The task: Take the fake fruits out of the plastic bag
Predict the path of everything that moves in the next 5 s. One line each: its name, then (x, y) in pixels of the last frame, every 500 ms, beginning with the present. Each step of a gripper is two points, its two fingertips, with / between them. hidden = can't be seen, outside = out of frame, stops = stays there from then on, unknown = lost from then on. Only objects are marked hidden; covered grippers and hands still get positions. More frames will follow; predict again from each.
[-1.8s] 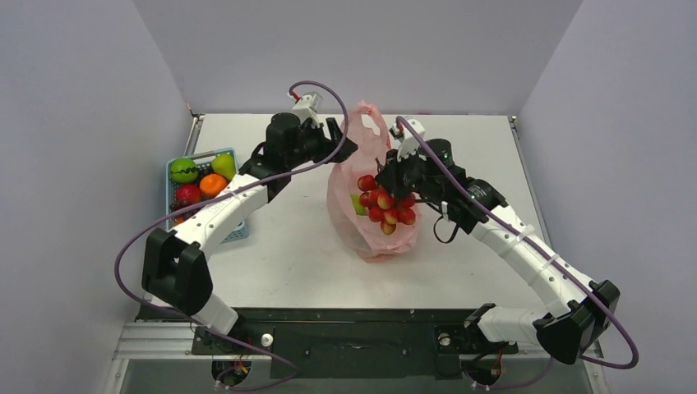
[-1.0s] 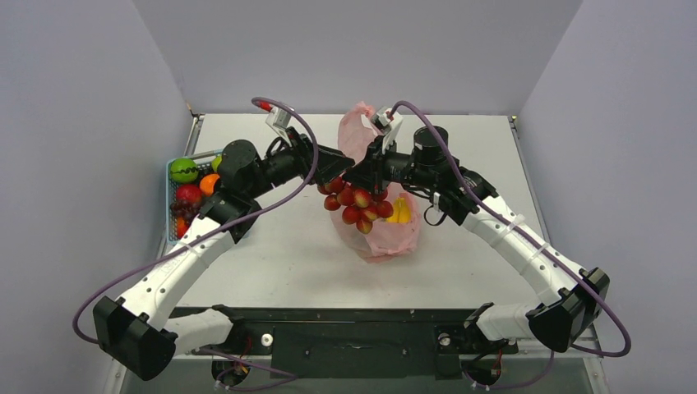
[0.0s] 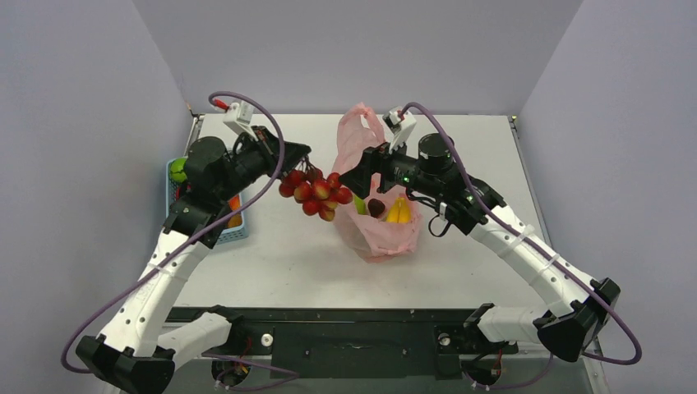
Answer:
pink plastic bag: (372, 190) (372, 190) (372, 190) (372, 190) (372, 190) (372, 190) (372, 190) (371, 225) (367, 220) (368, 213) (365, 207)
bunch of red lychees: (315, 192) (228, 180) (215, 191) (215, 203) stops
robot's left gripper: (308, 147)/(310, 147) (220, 130)/(224, 130) (202, 155)/(205, 154) (210, 174)/(213, 173) (198, 183)/(222, 180) (178, 155)/(207, 149) (306, 198)/(326, 200) (334, 220)/(355, 221) (338, 234)/(358, 235) (326, 229)/(347, 230) (308, 222)/(330, 224)
robot's right gripper: (340, 177)/(363, 163) (389, 153)/(420, 146) (386, 167)/(416, 159) (376, 174)/(405, 164) (370, 177)/(400, 167) (370, 179)/(400, 170) (368, 208)/(384, 203) (359, 256)/(365, 254) (364, 223)/(380, 219) (355, 210)/(381, 205) (339, 208)/(364, 200)

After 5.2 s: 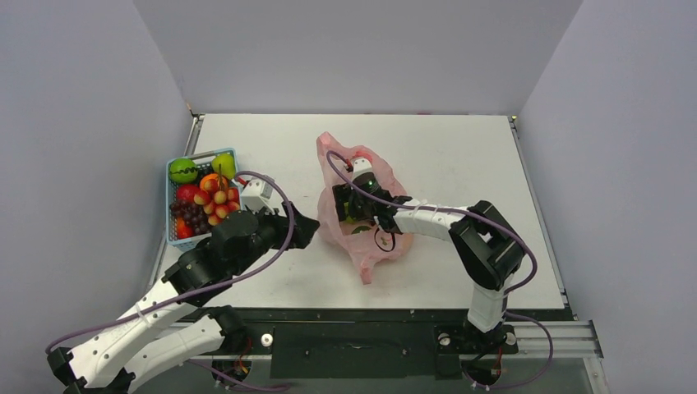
light green apple: (352, 209) (363, 196) (366, 190) (358, 188) (349, 183) (347, 183) (346, 182) (343, 182) (338, 183) (327, 181) (250, 156)
robot's left gripper: (295, 221)/(318, 222) (294, 223)/(318, 225) (308, 198)/(326, 196) (340, 200)/(360, 221) (326, 182)/(344, 206) (314, 169)/(338, 195) (313, 177)/(333, 188) (321, 177)/(328, 182) (329, 181)/(339, 183) (326, 182)/(335, 182) (213, 160)/(232, 153)
robot's right gripper: (338, 209)/(361, 201) (344, 200)/(367, 195) (362, 180)/(383, 181) (354, 180)/(367, 188) (347, 171)/(354, 182) (345, 173)/(351, 184) (346, 167)/(352, 178) (342, 168)/(347, 180) (335, 170)/(342, 182) (332, 170)/(343, 181) (374, 163)/(391, 173)

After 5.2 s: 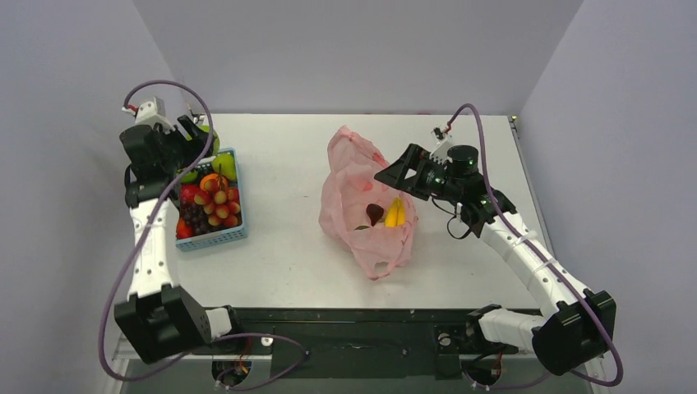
pink plastic bag: (369, 204) (369, 204) (368, 206) (368, 206) (367, 214) (365, 234) (369, 241) (371, 238) (369, 237) (362, 235) (365, 232)
light green apple: (204, 140) (199, 169) (204, 173) stops
dark green citrus fruit: (363, 233) (363, 233) (363, 233) (363, 233) (363, 237) (363, 247) (366, 249) hidden (369, 248) (367, 238) hidden
dark maroon fruit: (375, 213) (375, 213) (375, 213) (375, 213) (374, 216) (371, 222) (369, 229) hidden hidden hidden hidden
yellow bananas: (395, 214) (395, 214) (394, 216) hidden hidden hidden (387, 228) (390, 223) (391, 224) (387, 230) (392, 227)
robot's left gripper: (190, 146)/(212, 137) (188, 167)/(210, 158) (183, 169)/(213, 158) (221, 132)/(256, 129) (294, 208)/(319, 212) (318, 232)/(339, 237) (366, 259)/(387, 270) (381, 250)/(404, 265) (363, 249)/(389, 261) (356, 239)/(381, 247) (354, 230)/(378, 239)
robot's right gripper: (376, 176)/(396, 184) (380, 185)/(401, 190) (378, 188)/(399, 193) (369, 214)/(386, 209) (369, 212)/(381, 210) (370, 253)/(376, 251) (375, 254)/(384, 252) (390, 241)/(413, 240) (406, 240)/(435, 239) (391, 258)/(393, 258) (392, 256)/(394, 256)

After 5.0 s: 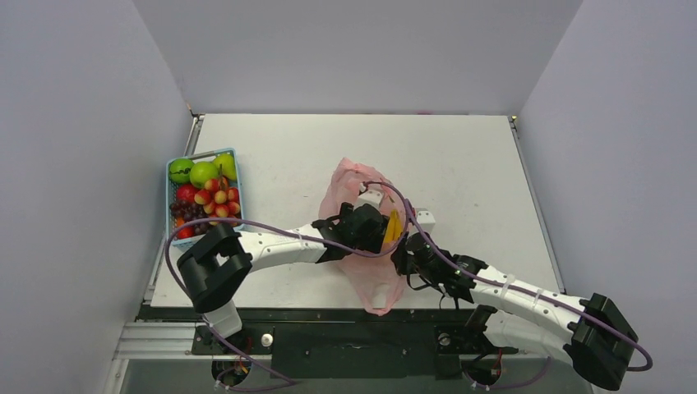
pink plastic bag: (365, 232) (369, 232) (372, 230) (373, 227) (374, 227) stops
dark green citrus fruit: hidden hidden hidden hidden (351, 253) (255, 235) hidden (178, 191) stops
yellow bananas: (392, 227) (396, 225) (397, 225) (395, 224) (398, 220) (404, 216) stops
robot's left gripper: (354, 230)/(378, 239) (356, 232)/(378, 241) (363, 228)/(380, 235) (367, 211)/(383, 215) (365, 244)/(370, 253) (220, 221)/(243, 216) (148, 204)/(169, 193) (164, 188)/(181, 178) (161, 192)/(188, 176) (212, 169)/(242, 161) (339, 238)/(355, 259)
robot's right gripper: (392, 256)/(394, 256) (397, 255)/(399, 255) (399, 254)/(401, 254) (401, 254)/(403, 254) (409, 247)/(411, 247) stops

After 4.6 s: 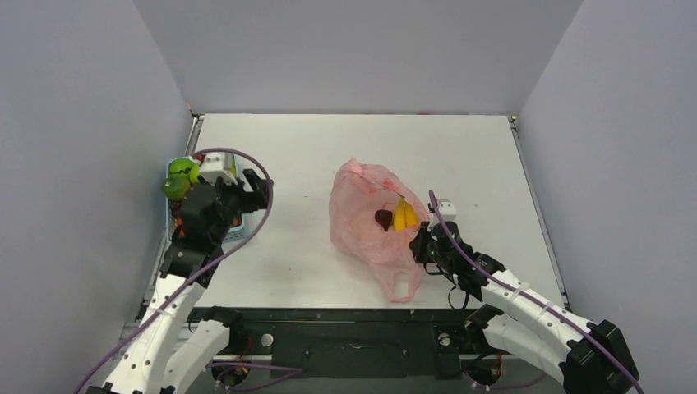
dark maroon fruit: (382, 220) hidden hidden hidden hidden hidden hidden hidden hidden (403, 221) (392, 233)
robot's left gripper: (244, 182)/(272, 181) (358, 241)/(371, 260) (395, 222)/(412, 232) (373, 212)/(395, 218) (379, 214)/(403, 221) (389, 213)/(400, 216) (387, 205)/(408, 213) (389, 201)/(409, 207) (395, 205)/(402, 207) (396, 211)/(405, 214) (397, 239)/(402, 245)

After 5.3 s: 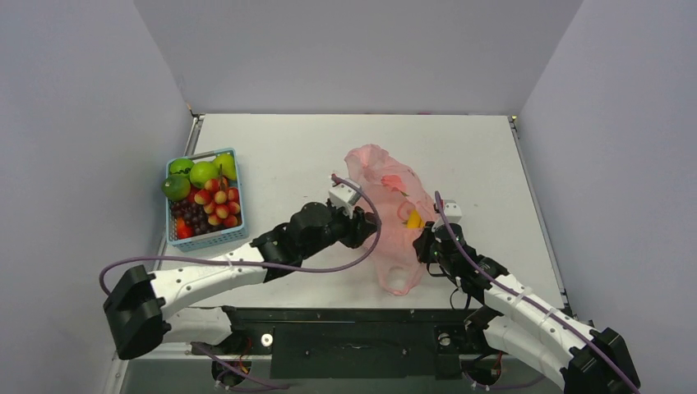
pink plastic bag: (387, 216) (387, 216) (387, 216) (387, 216) (387, 217) (387, 217) (387, 217) (355, 224) (349, 245) stops
dark maroon fruit: (368, 223) hidden hidden hidden hidden (181, 230) stops
yellow bananas: (414, 220) (414, 220) (414, 220) (414, 220) (413, 221) (413, 221) (413, 221) (385, 228) (368, 237) stops
robot's left gripper: (365, 217)/(374, 223) (222, 218)/(235, 213) (168, 235)/(177, 226) (170, 230)/(179, 221) (161, 235)/(184, 211) (223, 207)/(247, 194) (356, 232)/(378, 249) (373, 219)/(396, 234) (358, 232)/(380, 241) (348, 240)/(368, 243) (334, 239)/(357, 239)
robot's right gripper: (414, 242)/(416, 242) (414, 243)/(416, 243) (414, 243)/(416, 243) (413, 244)/(415, 244) (412, 247)/(414, 247) (412, 247)/(414, 247) (412, 245)/(414, 245) (375, 256)/(376, 255) (383, 264)/(384, 263) stops

